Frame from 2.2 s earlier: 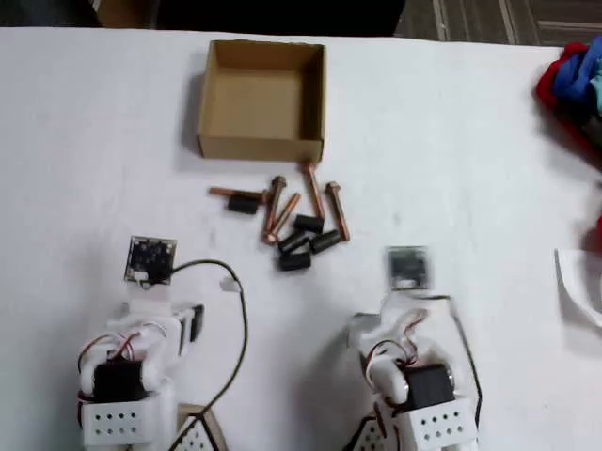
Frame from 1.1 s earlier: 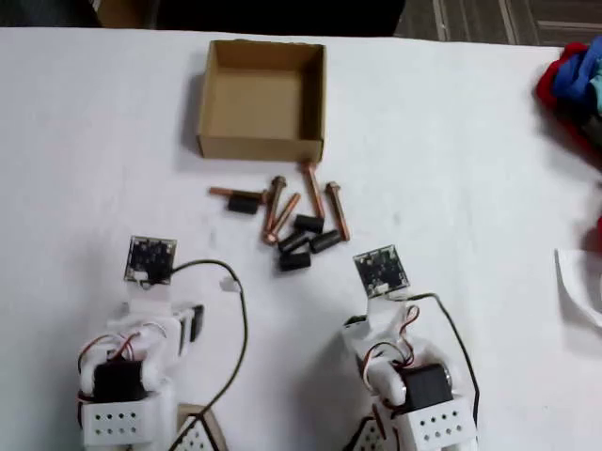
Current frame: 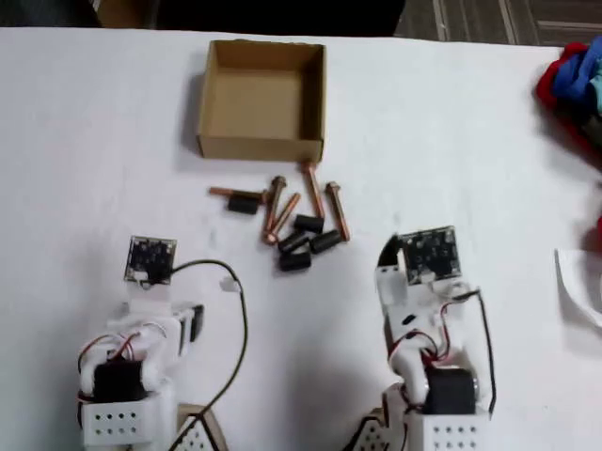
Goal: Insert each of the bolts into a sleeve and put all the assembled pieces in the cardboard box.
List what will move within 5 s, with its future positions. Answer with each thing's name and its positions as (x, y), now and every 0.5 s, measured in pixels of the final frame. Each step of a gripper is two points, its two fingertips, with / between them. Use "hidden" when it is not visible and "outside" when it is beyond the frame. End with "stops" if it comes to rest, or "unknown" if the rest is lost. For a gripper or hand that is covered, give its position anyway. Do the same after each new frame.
right gripper: (395, 234)/(424, 230) (441, 190)/(483, 183) (460, 130)/(503, 124) (443, 93)/(465, 91) (412, 145)/(420, 145) (400, 200)/(406, 200) (406, 180)/(414, 180) (413, 142)/(425, 142) (420, 104)/(435, 104) (390, 156)/(413, 151) (336, 214)/(359, 222)

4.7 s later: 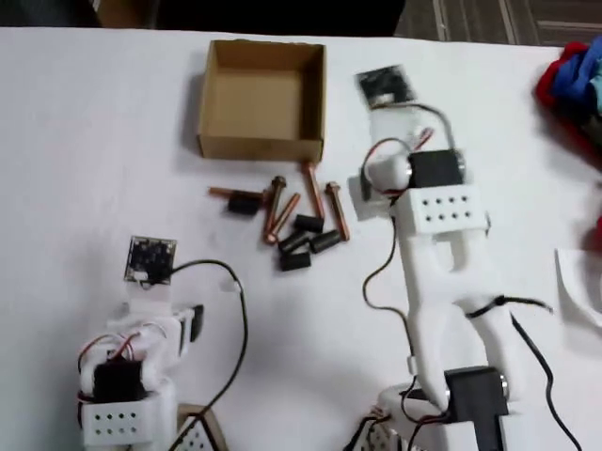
left gripper: (164, 318)/(179, 319) (164, 318)/(179, 319) (164, 318)/(179, 319) (164, 318)/(179, 319) (164, 318)/(179, 319) (164, 318)/(179, 319) (164, 318)/(179, 319) (164, 318)/(179, 319) (159, 313)/(174, 315) (102, 250)/(122, 249) (158, 223)/(184, 230)
right gripper: (378, 177)/(404, 170) (321, 228)/(343, 241) (317, 232)/(337, 247) (318, 233)/(335, 248) (319, 234)/(333, 249) (319, 235)/(333, 249) (320, 234)/(334, 248) (321, 234)/(335, 247) (340, 235)/(354, 230) (346, 256)/(361, 246) (345, 258)/(361, 249)

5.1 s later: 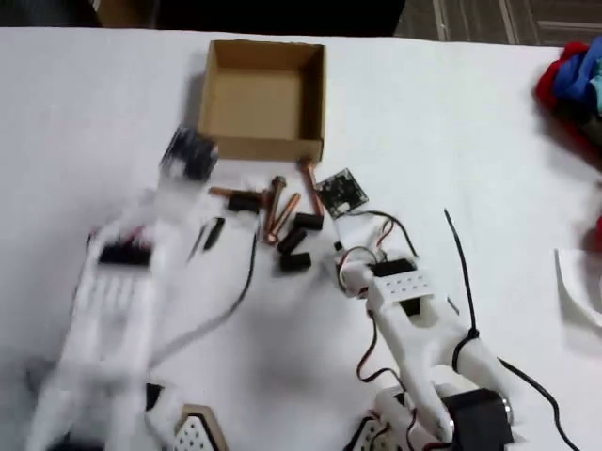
black sleeve: (243, 205) (240, 209) (237, 214) (235, 217) (236, 220) (237, 223) stops
left gripper: (176, 220)/(203, 229) (196, 208)/(219, 219) (216, 195)/(235, 208) (229, 188)/(245, 202) (232, 189)/(245, 202) (235, 191)/(245, 202) (241, 191)/(250, 202) (247, 192)/(256, 201) (245, 185)/(255, 193) (238, 173)/(248, 179) (231, 161)/(242, 165)
right gripper: (345, 257)/(361, 249) (345, 257)/(361, 249) (345, 257)/(361, 249) (345, 257)/(361, 249) (345, 257)/(361, 249) (345, 257)/(361, 249) (345, 257)/(361, 249) (345, 257)/(361, 249) (342, 252)/(359, 245) (337, 243)/(354, 237) (331, 234)/(350, 230)

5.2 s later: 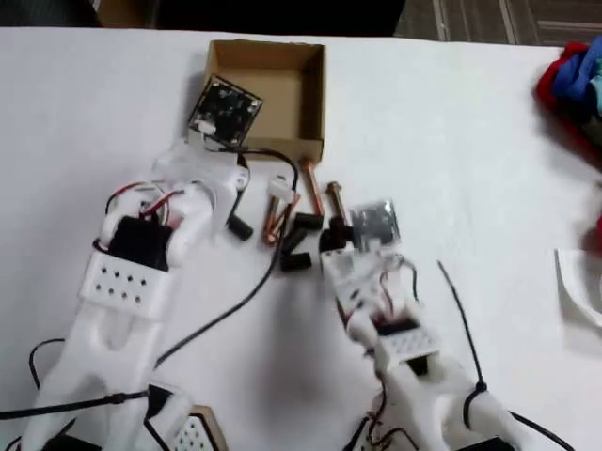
black sleeve: (339, 228) (338, 208) (341, 210) (342, 208) (343, 207) (344, 204) (346, 201) (347, 202) (345, 203) (340, 212) (348, 174)
copper bolt: hidden (283, 140) hidden (298, 156) (328, 166) (336, 163) (343, 157) (347, 163) (343, 190) (340, 207) (348, 169)
left gripper: (228, 156)/(239, 160) (280, 141)/(293, 145) (281, 145)/(294, 148) (293, 145)/(309, 147) (323, 154)/(339, 158) (330, 151)/(346, 155) (335, 142)/(352, 148) (340, 150)/(356, 156) (328, 177)/(349, 184) (241, 140)/(314, 169) (173, 153)/(251, 172)
right gripper: (329, 230)/(348, 227) (330, 209)/(346, 204) (333, 211)/(349, 207) (334, 209)/(350, 205) (335, 206)/(350, 201) (336, 203)/(352, 196) (338, 201)/(355, 193) (339, 202)/(357, 195) (336, 203)/(354, 196) (331, 212)/(349, 208) (338, 175)/(358, 171)

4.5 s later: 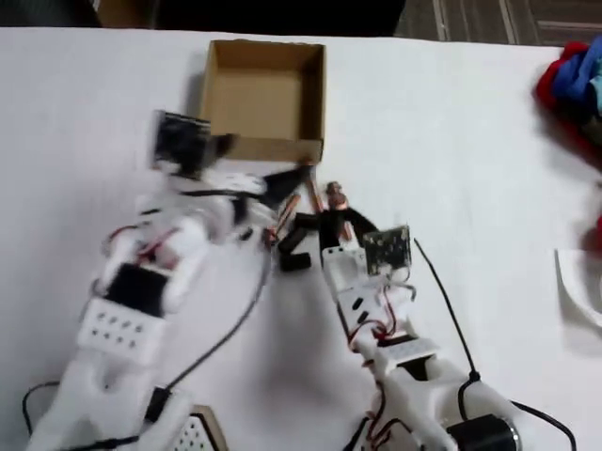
black sleeve: (340, 212) (349, 171) (329, 117) (296, 64) (294, 86) hidden hidden hidden (310, 104) stops
copper bolt: (340, 209) (349, 166) (329, 113) (297, 60) (294, 83) hidden hidden (311, 115) stops
left gripper: (235, 137)/(311, 168) (168, 154)/(247, 172) (145, 178)/(221, 186) (143, 203)/(214, 202) stops
right gripper: (330, 212)/(349, 209) (339, 172)/(358, 168) (320, 120)/(339, 117) (291, 68)/(307, 65) (289, 92)/(306, 87) (290, 97)/(313, 91) (294, 98)/(320, 91) (312, 89)/(338, 82) (348, 111)/(373, 107) (343, 126)/(367, 120) (339, 126)/(363, 120)

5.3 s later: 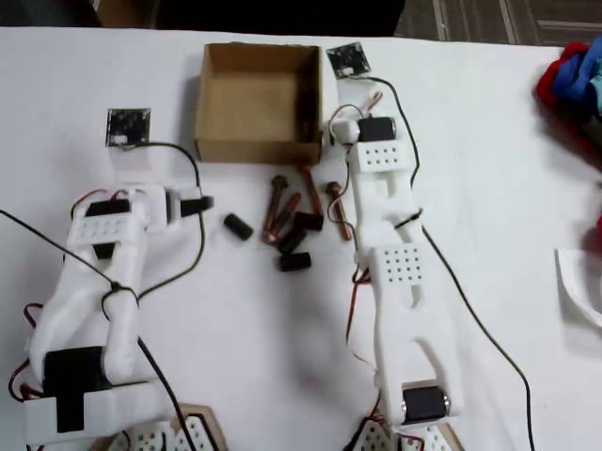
left gripper: (143, 203)/(214, 202) (143, 203)/(214, 202) (143, 203)/(214, 202) (143, 203)/(214, 202) (142, 203)/(212, 202) (123, 206)/(191, 195) (81, 212)/(142, 179) (81, 212)/(142, 179) (81, 212)/(142, 179) (94, 209)/(159, 183) (141, 207)/(212, 202)
right gripper: (335, 125)/(359, 118) (356, 130)/(380, 123) (339, 158)/(364, 150) (303, 220)/(326, 211) (289, 261)/(309, 246) (289, 273)/(307, 254) (289, 273)/(307, 255) (291, 271)/(300, 254) (295, 267)/(305, 251) (327, 163)/(343, 152) (333, 231)/(349, 222)

